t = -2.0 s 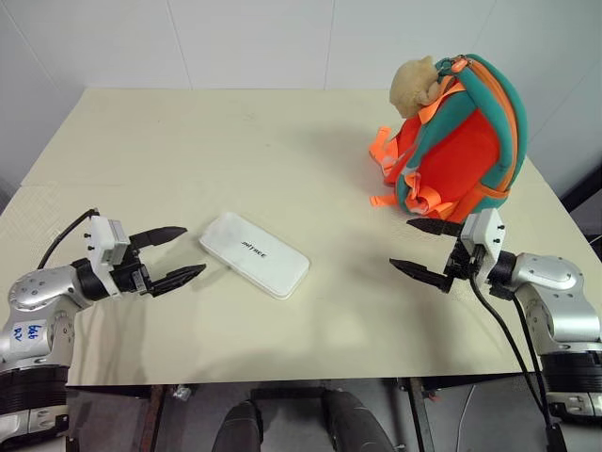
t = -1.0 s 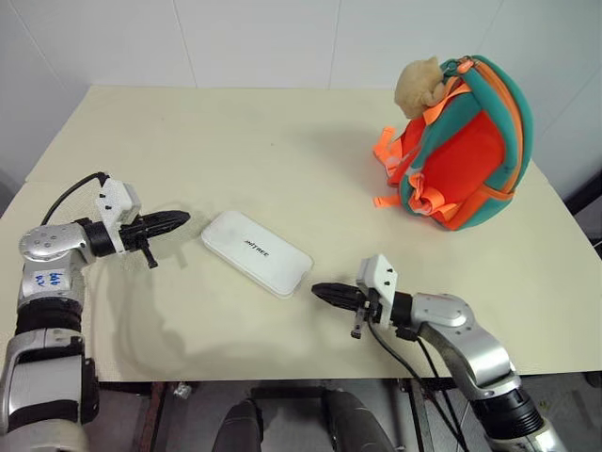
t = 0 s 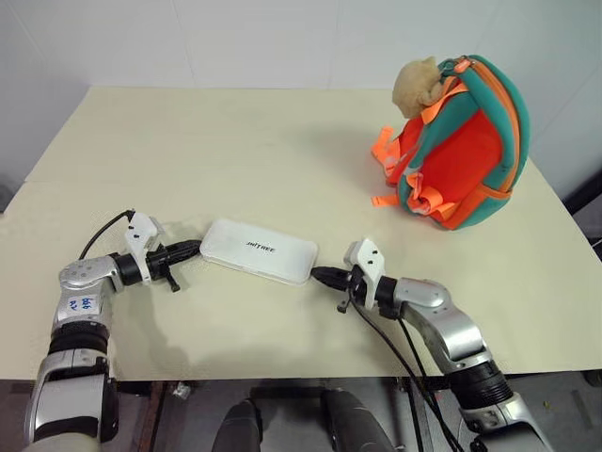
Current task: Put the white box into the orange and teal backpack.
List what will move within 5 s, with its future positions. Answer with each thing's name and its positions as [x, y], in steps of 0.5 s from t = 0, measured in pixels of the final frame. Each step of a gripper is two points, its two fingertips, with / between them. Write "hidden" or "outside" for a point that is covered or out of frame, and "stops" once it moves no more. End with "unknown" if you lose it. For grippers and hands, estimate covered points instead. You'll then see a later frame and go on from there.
white box: [259, 251] [289, 254] [298, 263] [298, 269] [298, 269] [298, 269] [296, 271] [293, 274] [272, 264] [251, 254] [236, 253]
left gripper: [201, 243]/[201, 248] [230, 261]/[230, 266] [237, 270]/[238, 275] [233, 274]/[236, 282] [226, 266]/[240, 286] [243, 257]/[258, 272] [253, 266]/[266, 276] [265, 276]/[276, 279] [248, 270]/[256, 270] [231, 263]/[237, 261] [219, 266]/[225, 264]
right gripper: [311, 270]/[310, 273] [347, 258]/[346, 261] [356, 268]/[355, 273] [357, 281]/[356, 289] [366, 266]/[359, 293] [357, 275]/[346, 300] [357, 281]/[348, 308] [357, 288]/[351, 316] [379, 236]/[368, 256] [401, 183]/[385, 196] [409, 143]/[385, 153]

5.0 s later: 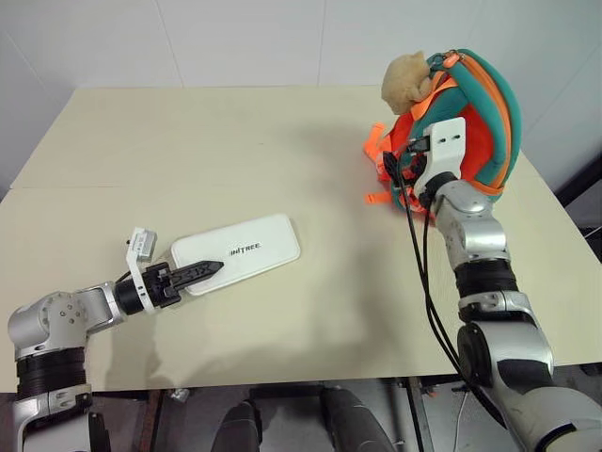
white box: [236, 253] [241, 253] [207, 234] [167, 248] [183, 193] [204, 189] [228, 190] [271, 196] [337, 196] hidden hidden
orange and teal backpack: [451, 139] [447, 137] [421, 135] [358, 205] [365, 213] [364, 214] [363, 215] [366, 216] [372, 219] [374, 226] [370, 225]
tan plush zipper charm: [405, 83] [398, 83] [357, 73] [320, 188] [343, 214] [341, 214] [339, 214] [332, 215] [322, 215] [325, 218] [324, 222]
left gripper: [219, 266]/[225, 264] [225, 267]/[230, 265] [195, 252]/[198, 248] [160, 266]/[162, 263] [171, 231]/[176, 223] [186, 221]/[192, 219] [205, 212]/[213, 218] [246, 206]/[252, 215] [312, 195]/[313, 205] [320, 206]/[317, 223] [267, 179]/[264, 223]
right gripper: [409, 143]/[385, 153] [414, 131]/[394, 138] [362, 130]/[340, 132] [377, 248]/[369, 258] [385, 256]/[377, 266] [382, 259]/[375, 269] [379, 263]/[371, 272] [372, 265]/[364, 274] [362, 266]/[354, 276] stops

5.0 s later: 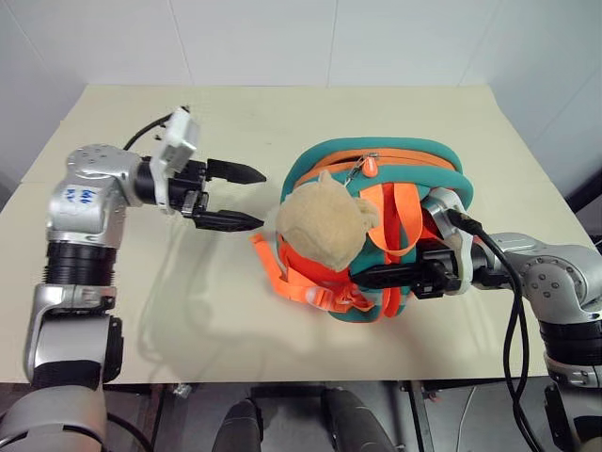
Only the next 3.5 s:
orange and teal backpack: [370, 225] [370, 224] [370, 223] [369, 223] [368, 224] [364, 224] [356, 223] [366, 222]
tan plush zipper charm: [324, 222] [336, 223] [348, 224] [339, 221] [338, 224] [307, 198] [237, 209] [251, 238]
left gripper: [267, 179]/[264, 223] [300, 181]/[292, 236] [332, 184]/[320, 250] [332, 175]/[319, 243] [341, 187]/[338, 247] [302, 166]/[312, 211] [236, 189]/[244, 212] [254, 224]/[260, 242]
right gripper: [358, 269]/[350, 279] [356, 267]/[347, 276] [353, 264]/[345, 273] [350, 264]/[342, 272] [348, 264]/[340, 272] [347, 264]/[338, 272] [343, 267]/[335, 277] [341, 262]/[332, 271]

